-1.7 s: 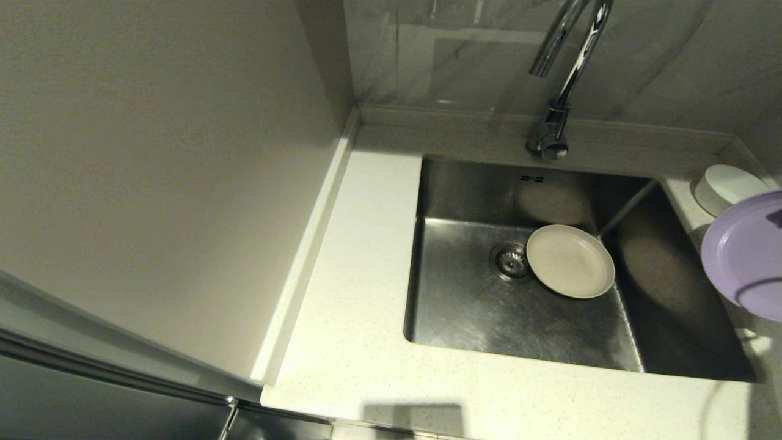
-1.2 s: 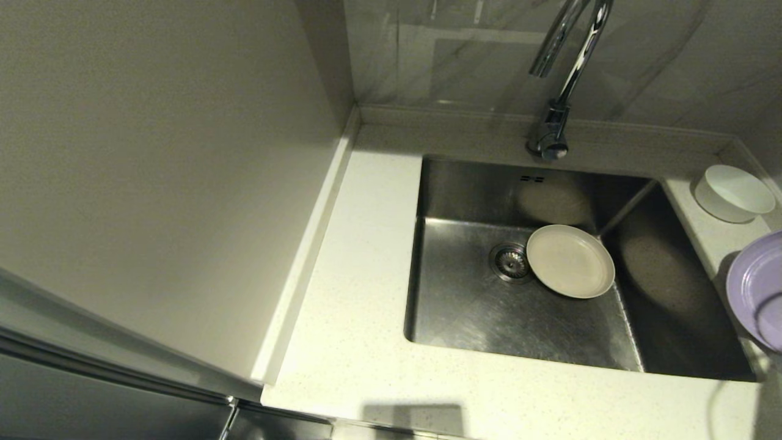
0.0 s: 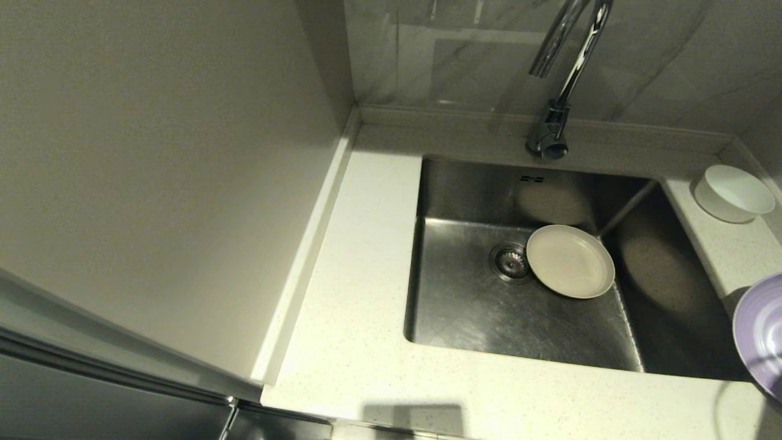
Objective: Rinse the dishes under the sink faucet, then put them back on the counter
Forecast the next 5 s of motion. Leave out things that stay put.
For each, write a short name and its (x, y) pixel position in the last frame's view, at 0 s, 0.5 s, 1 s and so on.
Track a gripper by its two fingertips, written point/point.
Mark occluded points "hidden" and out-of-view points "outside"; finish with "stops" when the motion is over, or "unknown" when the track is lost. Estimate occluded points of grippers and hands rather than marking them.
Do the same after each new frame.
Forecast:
purple plate: (773, 339) (775, 351) (776, 364) (777, 377) stops
robot's right gripper: outside outside outside outside outside outside outside outside (751, 302)/(752, 301) (682, 282)/(683, 281) (593, 272)/(605, 261)

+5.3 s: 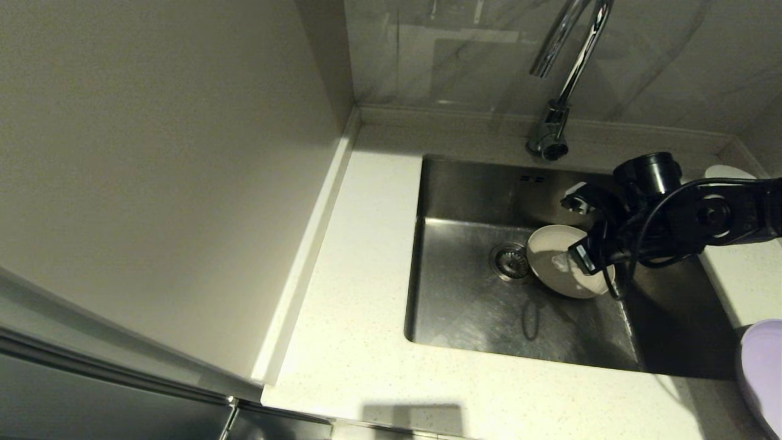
beige plate: (571, 262) (571, 262) (571, 262) (571, 262) (571, 262) (573, 262) (576, 261) (576, 255) (580, 248) (581, 250) (567, 256)
robot's right gripper: (558, 263)/(584, 248) (542, 280)/(575, 265) (521, 281)/(554, 265) (514, 274)/(546, 258) (517, 270)/(549, 255) (524, 267)/(543, 259) (534, 263)/(538, 261) (536, 255)/(538, 254) (540, 250)/(541, 250) (548, 252)/(550, 251) (543, 263)/(544, 262)

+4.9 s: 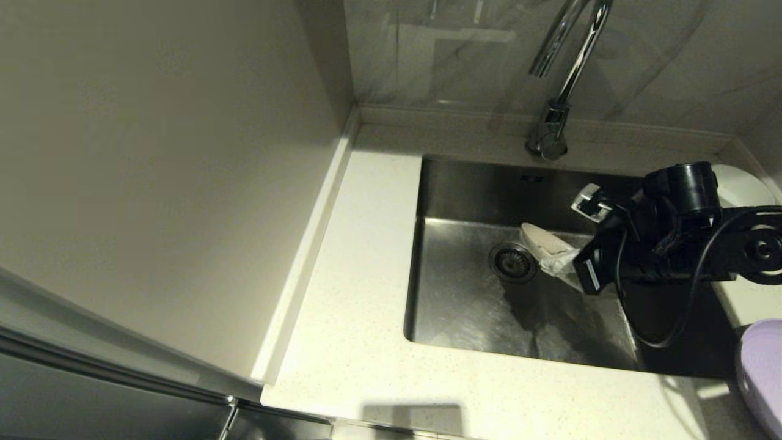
beige plate: (567, 263) (566, 238) (583, 265) (588, 245) (627, 304) (623, 269) (659, 225) (684, 241) (677, 270) (603, 225) (532, 200)
robot's right gripper: (545, 265)/(546, 264) (540, 224)/(542, 224) (550, 232)/(551, 232) (556, 199)/(558, 200) (577, 229)/(578, 230) (581, 211)/(582, 213) (625, 200)/(626, 200) (652, 205)/(653, 204) (694, 310)/(694, 307) (634, 293)/(634, 289) (508, 244)/(509, 241)

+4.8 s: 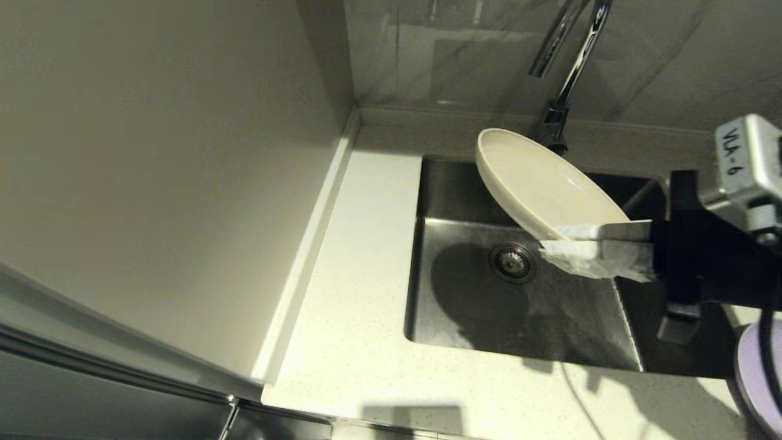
beige plate: (558, 198) (492, 204) (426, 209) (415, 238) (412, 271) (394, 289) (374, 319) (360, 336) (356, 319) (369, 320) (370, 323)
robot's right gripper: (544, 243)/(545, 240) (467, 248)/(468, 245) (404, 259)/(405, 256) (398, 316)/(399, 313) (407, 346)/(407, 343) (384, 353)/(384, 350) (363, 396)/(363, 394) (362, 415)/(361, 412) (351, 390)/(351, 387) (346, 395)/(346, 367) (345, 404)/(345, 346)

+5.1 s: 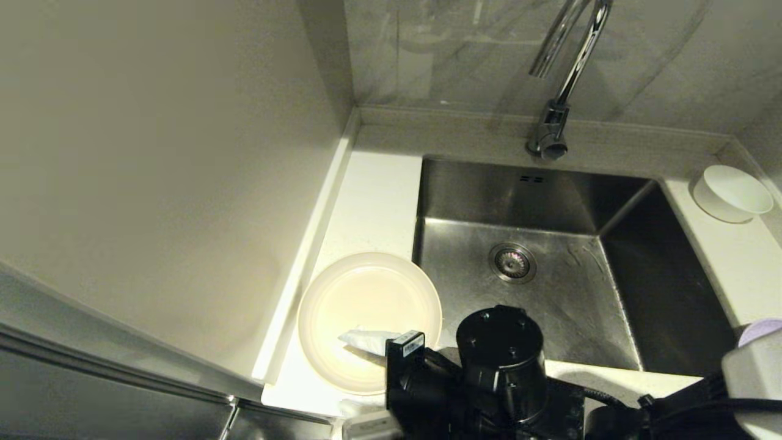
robot's right gripper: (344, 401)/(345, 340) (354, 370)/(371, 285) (458, 265)/(496, 218) (547, 201)/(582, 178) (601, 161)/(602, 160) (619, 126)/(620, 125) (672, 184)/(674, 183) (748, 361)/(749, 360) outside outside outside

